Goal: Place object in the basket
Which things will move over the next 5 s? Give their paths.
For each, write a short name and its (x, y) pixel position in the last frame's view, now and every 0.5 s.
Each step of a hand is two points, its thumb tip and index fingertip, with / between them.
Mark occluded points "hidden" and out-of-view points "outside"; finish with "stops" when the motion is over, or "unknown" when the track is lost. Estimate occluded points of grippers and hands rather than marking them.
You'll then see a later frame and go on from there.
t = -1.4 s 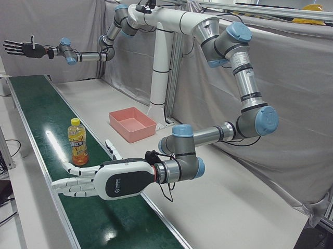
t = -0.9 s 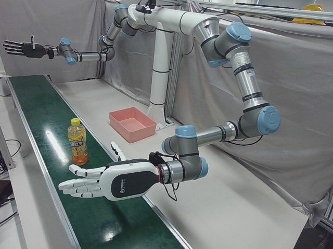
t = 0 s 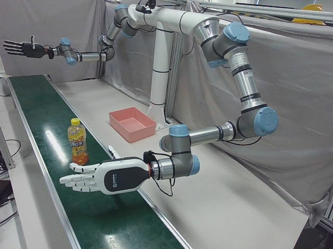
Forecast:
iced tea bottle with yellow cap: (78, 142) (78, 142) (78, 142) (78, 142) (78, 142) (78, 142) (79, 135) (82, 127) (84, 118) (95, 113) (109, 108)
right hand: (110, 147)/(71, 165) (107, 134)/(67, 148) (102, 133)/(64, 146) (96, 131)/(61, 144) (93, 129)/(59, 141) (90, 127)/(57, 138) (90, 122)/(60, 131) (91, 116)/(65, 124) (93, 110)/(70, 117) (103, 106)/(83, 112) (116, 102)/(98, 107)

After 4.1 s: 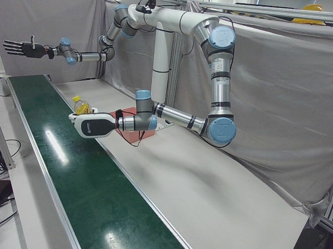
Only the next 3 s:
iced tea bottle with yellow cap: (85, 116) (99, 111) (113, 106) (127, 102) (133, 106) (137, 114) (139, 123)
right hand: (93, 109)/(71, 115) (106, 105)/(87, 110) (120, 101)/(102, 106) (133, 96)/(118, 101) (138, 100)/(124, 106) (138, 97)/(123, 108) (135, 92)/(119, 108)

